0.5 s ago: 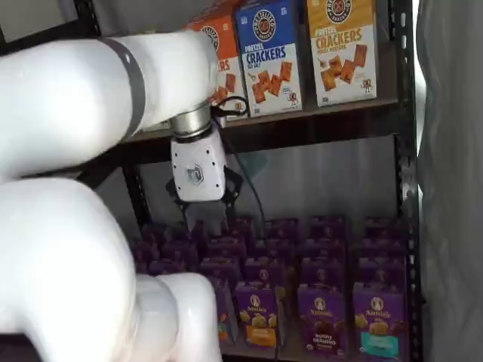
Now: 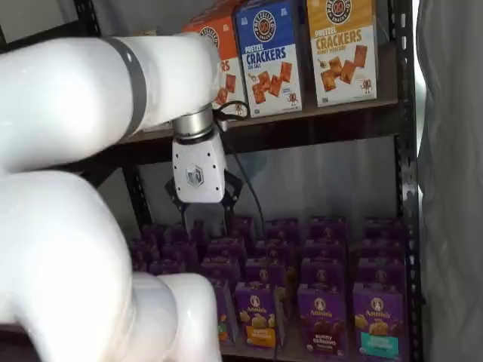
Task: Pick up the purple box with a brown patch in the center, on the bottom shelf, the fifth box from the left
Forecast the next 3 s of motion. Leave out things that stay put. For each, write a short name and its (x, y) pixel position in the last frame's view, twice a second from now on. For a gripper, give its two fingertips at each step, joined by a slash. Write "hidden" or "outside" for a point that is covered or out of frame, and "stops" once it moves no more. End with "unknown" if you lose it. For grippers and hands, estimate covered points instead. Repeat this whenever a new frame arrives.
gripper: (191, 226)/(229, 227) (204, 239)/(240, 239) (216, 257)/(251, 257) (229, 276)/(263, 277) (243, 287)/(276, 288) (262, 288)/(293, 288) (272, 285)/(302, 286)

